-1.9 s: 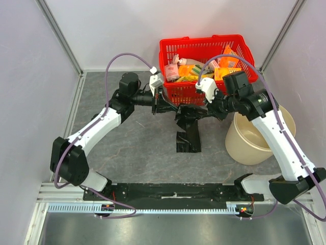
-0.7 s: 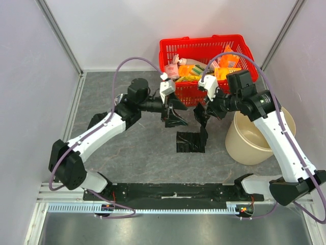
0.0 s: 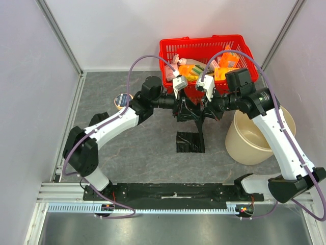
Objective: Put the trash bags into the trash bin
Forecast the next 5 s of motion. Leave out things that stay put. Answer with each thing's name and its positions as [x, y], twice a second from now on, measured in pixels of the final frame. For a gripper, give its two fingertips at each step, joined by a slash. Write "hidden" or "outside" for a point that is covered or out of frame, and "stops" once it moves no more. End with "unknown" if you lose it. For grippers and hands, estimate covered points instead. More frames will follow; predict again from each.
long black trash bag: [195, 132] [194, 132] [193, 131] [192, 130] [190, 128] [200, 128] [199, 129] [197, 130] [195, 129] [192, 125] [184, 118]
robot's left gripper: [197, 108]/[199, 118] [199, 118]/[199, 118] [194, 118]/[194, 118] [190, 115]/[190, 115] [185, 114]/[185, 114] [177, 115]/[177, 115] [183, 109]/[185, 118] [194, 104]/[200, 114] [201, 111]/[203, 114] [193, 104]/[193, 104] [178, 92]/[178, 92]
robot's right gripper: [200, 114]/[200, 114] [203, 112]/[203, 112] [210, 111]/[210, 111] [214, 108]/[214, 108] [215, 106]/[215, 106] [228, 102]/[228, 102] [218, 105]/[218, 105] [211, 107]/[211, 107] [208, 109]/[208, 109] [206, 111]/[211, 103] [189, 104]/[194, 96]

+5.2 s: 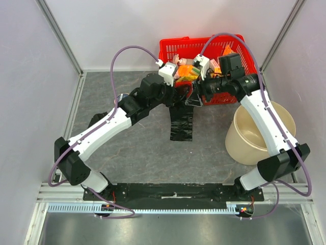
long black trash bag: [181, 115] [180, 116] [180, 116] [180, 116] [180, 113] [174, 113] [172, 114] [171, 120] [174, 121] [177, 121] [182, 118]
robot's left gripper: [177, 93]/[177, 93] [177, 96]/[177, 96] [178, 95]/[178, 95] [182, 97]/[182, 97] [171, 94]/[171, 94] [164, 95]/[164, 95] [164, 101]/[164, 101] [166, 102]/[166, 102] [169, 103]/[169, 103] [171, 106]/[171, 106] [168, 104]/[169, 106]
robot's right gripper: [185, 102]/[191, 95] [182, 101]/[186, 95] [179, 112]/[183, 104] [181, 114]/[181, 114] [191, 114]/[191, 114] [201, 113]/[201, 113] [201, 115]/[206, 108] [194, 117]/[200, 104] [186, 121]/[191, 106] [191, 110]/[191, 110] [198, 98]/[198, 98]

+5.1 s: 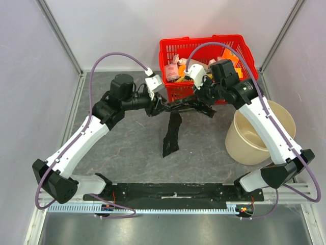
long black trash bag: [183, 118] [188, 127] [189, 126] [190, 126] [190, 126] [192, 122] [191, 122] [193, 120] [194, 124] [196, 123] [196, 118]
robot's left gripper: [167, 101]/[170, 107] [180, 102]/[184, 122] [193, 115]/[194, 134] [194, 105]/[197, 121] [196, 117]/[196, 117] [180, 129]/[180, 129] [163, 126]/[163, 126] [163, 128]/[163, 129] [180, 129]/[180, 129] [201, 126]/[201, 140] [197, 119]/[201, 133]
robot's right gripper: [199, 98]/[199, 98] [195, 100]/[195, 100] [196, 99]/[196, 99] [196, 101]/[196, 101] [200, 100]/[200, 100] [209, 100]/[209, 100] [216, 98]/[216, 98] [215, 98]/[215, 98] [212, 102]/[212, 102] [207, 99]/[207, 99] [207, 96]/[207, 96]

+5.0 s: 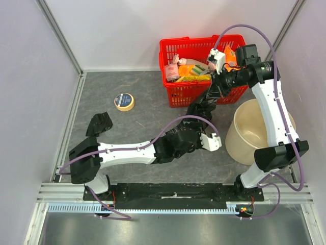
long black trash bag: [196, 118] [195, 116] [196, 115] [198, 114] [196, 118] [196, 121] [202, 128] [206, 128] stops
robot's left gripper: [198, 120]/[201, 134] [194, 118]/[201, 132] [196, 117]/[203, 130] [194, 114]/[194, 114] [195, 118]/[195, 118] [190, 125]/[190, 125] [193, 123]/[193, 123] [196, 130]/[197, 142] [208, 121]/[207, 133] [214, 118]/[212, 131] [215, 125]/[212, 136]
robot's right gripper: [207, 96]/[207, 96] [208, 93]/[208, 93] [208, 93]/[208, 93] [208, 95]/[208, 95] [210, 96]/[210, 96] [210, 99]/[212, 98] [210, 101]/[210, 101] [215, 110]/[219, 107] [220, 104]/[226, 100] [220, 103]/[229, 98] [225, 102]/[234, 97]

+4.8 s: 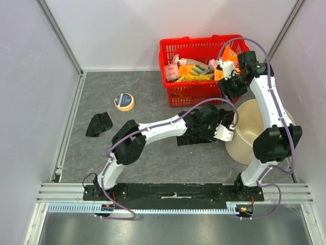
long black trash bag: [206, 128] [205, 128] [196, 130] [193, 127] [189, 124] [186, 121] [186, 121] [185, 120] [183, 120] [181, 120] [178, 118]
robot's left gripper: [216, 123]/[212, 135] [211, 127]/[211, 127] [200, 119]/[200, 119] [189, 109]/[189, 109] [187, 108]/[187, 108] [183, 110]/[183, 110] [170, 113]/[170, 113] [157, 117]/[157, 117] [148, 118]/[148, 118] [144, 117]/[144, 117] [155, 113]/[155, 113]
robot's right gripper: [223, 102]/[232, 97] [226, 103]/[234, 98] [221, 102]/[229, 96] [209, 110]/[213, 98] [201, 116]/[204, 104] [204, 113]/[204, 113] [208, 113]/[208, 113] [215, 110]/[215, 110] [221, 107]/[221, 107] [223, 107]/[223, 106] [212, 111]/[216, 102]

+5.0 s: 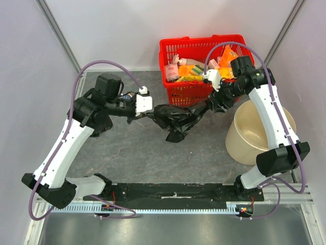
long black trash bag: [178, 119] [175, 113] [176, 100] [171, 107] [171, 100] [170, 96] [171, 96] [172, 96] [174, 98] [176, 99] [177, 105]
robot's left gripper: [154, 114]/[154, 114] [158, 87]/[158, 87] [164, 86]/[164, 86] [163, 80]/[163, 80] [161, 74]/[161, 74] [161, 76]/[161, 76] [160, 77]/[160, 77] [161, 78]/[161, 78] [161, 79]/[161, 79] [154, 79]/[154, 79] [151, 80]/[151, 80]
robot's right gripper: [213, 111]/[217, 103] [211, 113]/[216, 100] [205, 111]/[210, 99] [198, 119]/[200, 104] [188, 123]/[189, 108] [184, 112]/[188, 97] [194, 105]/[200, 90] [195, 106]/[200, 89] [188, 109]/[189, 103] [197, 103]/[197, 103] [204, 103]/[204, 103]

